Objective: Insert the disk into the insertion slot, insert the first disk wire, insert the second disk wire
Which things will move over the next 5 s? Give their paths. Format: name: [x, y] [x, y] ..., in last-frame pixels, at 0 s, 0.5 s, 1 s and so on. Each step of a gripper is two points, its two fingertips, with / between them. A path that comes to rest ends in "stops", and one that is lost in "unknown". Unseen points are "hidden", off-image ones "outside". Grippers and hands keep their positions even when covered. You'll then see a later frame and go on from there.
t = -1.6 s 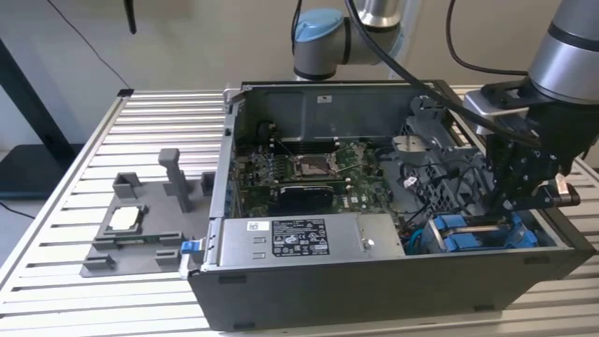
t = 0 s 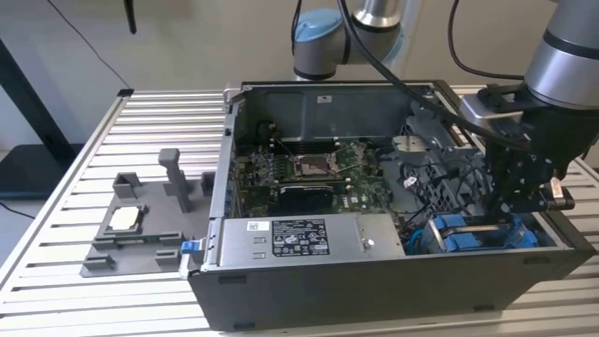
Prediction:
gripper: [491, 210]/[494, 215] [489, 212]/[492, 218] [489, 212]/[492, 218] [489, 209]/[495, 218] [497, 198]/[504, 207] [505, 187]/[512, 196] [505, 181]/[512, 191] [501, 175]/[508, 185] [494, 171]/[501, 180] [485, 167]/[492, 176] [477, 164]/[483, 173]

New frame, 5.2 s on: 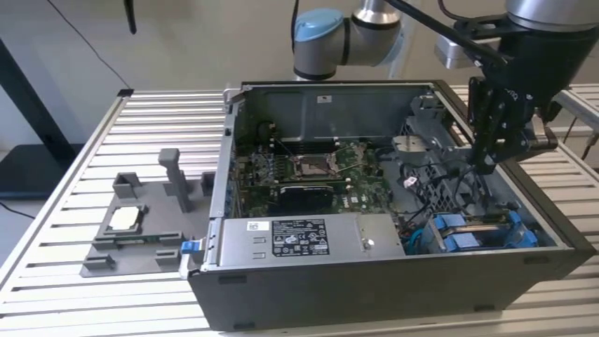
gripper: [473, 162]/[479, 171] [465, 161]/[471, 170] [462, 162]/[467, 171] [458, 162]/[463, 171] [455, 164]/[460, 173] [451, 165]/[457, 174] stops

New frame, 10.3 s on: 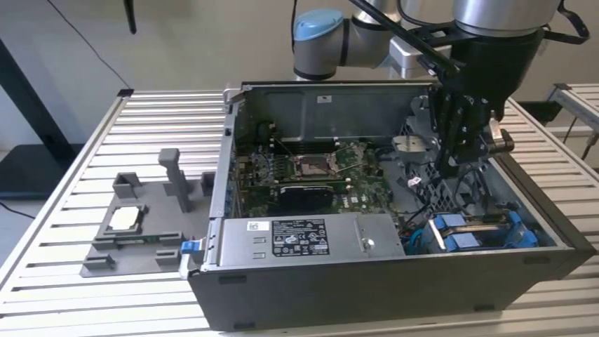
black cable with white tag: [421, 177] [423, 178] [424, 179] [426, 180] [429, 182] [432, 183] [434, 183] stops
gripper: [444, 169]/[446, 172] [443, 173]/[446, 176] [447, 179]/[449, 182] [451, 186]/[453, 189] [456, 192]/[459, 196] [463, 197]/[465, 200] [467, 198]/[469, 201] [467, 195]/[469, 199] [468, 197]/[470, 200] [469, 200]/[472, 204] [470, 203]/[472, 206]

